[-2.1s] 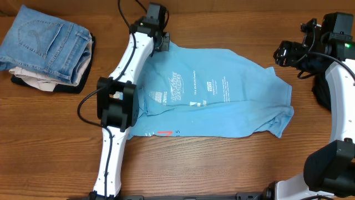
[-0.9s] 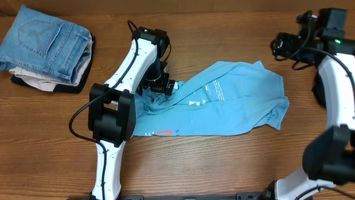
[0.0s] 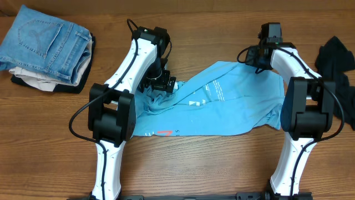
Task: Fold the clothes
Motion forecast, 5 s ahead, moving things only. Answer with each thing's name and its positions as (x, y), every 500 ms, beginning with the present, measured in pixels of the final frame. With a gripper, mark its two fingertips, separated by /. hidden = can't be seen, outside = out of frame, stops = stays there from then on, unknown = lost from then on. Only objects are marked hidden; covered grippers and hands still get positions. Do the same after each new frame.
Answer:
light blue printed t-shirt: (210, 104) (212, 103) (203, 107) (199, 108) (194, 107) (195, 107) (179, 108) stops
robot's left gripper: (144, 92)/(169, 96) (144, 91)/(169, 94) (132, 89)/(157, 90) (126, 90)/(150, 91) (117, 73)/(142, 72) (109, 53)/(137, 52) (108, 52)/(137, 52) (107, 52)/(136, 52) (125, 88)/(149, 85) (142, 78)/(159, 86) (147, 101)/(147, 101)
robot's right gripper: (250, 60)/(257, 62) (265, 51)/(265, 51) (308, 69)/(308, 69) (286, 105)/(292, 108) (273, 104)/(282, 110) (280, 96)/(281, 97) (216, 91)/(217, 91) (199, 103)/(214, 101) (233, 79)/(254, 84) stops

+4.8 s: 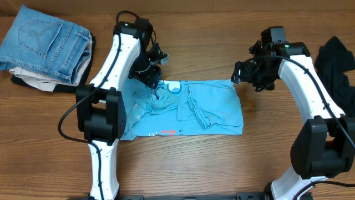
light blue printed t-shirt: (179, 108) (180, 109) (179, 108) (178, 107) (178, 107) (178, 107) (177, 107) (174, 108) (172, 107) (170, 106) (174, 106)
robot's left gripper: (146, 82)/(155, 87) (144, 109)/(144, 109) (116, 98)/(133, 94) (119, 106)/(136, 102) (116, 94)/(133, 95) (120, 97)/(136, 100) (142, 102)/(142, 102) (113, 95)/(113, 95) (115, 77)/(115, 77) (168, 82)/(169, 82) (186, 92)/(186, 92)
robot's right gripper: (232, 80)/(254, 85) (232, 80)/(254, 85) (231, 80)/(254, 84) (231, 80)/(255, 84) (231, 80)/(254, 84) (231, 81)/(255, 85) (231, 82)/(254, 86) (226, 83)/(226, 83) (206, 100)/(206, 100) (216, 73)/(216, 73) (240, 47)/(240, 47)

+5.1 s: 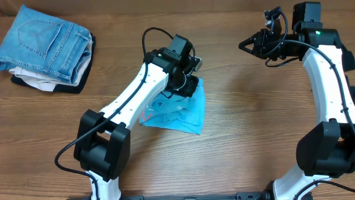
light blue printed t-shirt: (175, 107) (178, 104) (180, 103) (180, 103) (180, 104) (181, 104) (182, 103) stops
robot's left gripper: (191, 92)/(191, 92) (182, 72)/(206, 78) (101, 41)/(130, 35) (94, 45)/(124, 40) stops
robot's right gripper: (240, 46)/(240, 46) (241, 48)/(242, 49) (182, 89)/(194, 88) (165, 102)/(178, 101) (194, 115)/(195, 115) (190, 119)/(198, 119) (186, 79)/(200, 76) (200, 64)/(200, 64) (209, 70)/(228, 70) (203, 95)/(210, 95) (216, 98)/(222, 99)

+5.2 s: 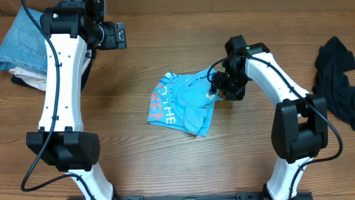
light blue printed t-shirt: (184, 102) (184, 102) (187, 102) (190, 102) (193, 102) (194, 102) (194, 102) (195, 102) (197, 103) (197, 103) (187, 97)
robot's left gripper: (94, 45)/(124, 41) (96, 46)/(125, 42) (96, 46)/(125, 43) (96, 47)/(125, 43) (96, 47)/(125, 43) (150, 52)/(177, 58) (207, 96)/(230, 108) (199, 92)/(220, 105) (206, 93)/(225, 110) (198, 93)/(216, 112) (168, 74)/(185, 92)
robot's right gripper: (209, 94)/(225, 99) (200, 83)/(213, 86) (178, 94)/(188, 96) (182, 98)/(183, 98) (211, 96)/(227, 99) (270, 58)/(287, 72) (285, 60)/(301, 75) stops

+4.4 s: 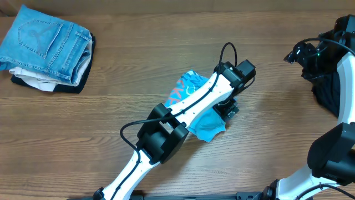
light blue printed t-shirt: (199, 104) (189, 98) (179, 92) (172, 91) (160, 77) hidden hidden (20, 23) (14, 11) (29, 25) (36, 31)
robot's left gripper: (207, 98)/(224, 116) (166, 73)/(184, 91) (194, 78)/(212, 96) (188, 89)/(205, 106) (180, 87)/(181, 88) (82, 20)/(84, 21) outside outside outside (76, 30)/(97, 46) (76, 24)/(104, 32)
robot's right gripper: (285, 59)/(302, 74) (284, 60)/(302, 75) (284, 60)/(302, 75) (284, 60)/(302, 74) (284, 59)/(302, 74) (285, 59)/(302, 74) (282, 66)/(300, 81) (282, 68)/(300, 83) (281, 65)/(298, 80) (281, 62)/(297, 77) (280, 61)/(298, 75)

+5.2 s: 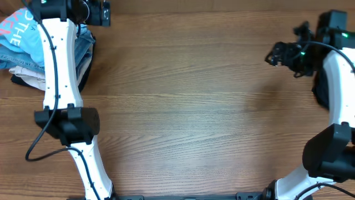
robot's left gripper: (82, 13)/(111, 14) (121, 11)/(151, 8) (121, 12)/(152, 8) (121, 12)/(152, 8) (121, 12)/(152, 8) (121, 12)/(152, 8) (119, 16)/(149, 12) (122, 29)/(152, 37) (98, 103)/(129, 107) (97, 113)/(128, 117) (98, 116)/(128, 119)
robot's right gripper: (263, 58)/(287, 64) (240, 49)/(272, 42) (242, 49)/(274, 41) (269, 59)/(308, 52) (242, 117)/(270, 110) (248, 116)/(277, 110) stops

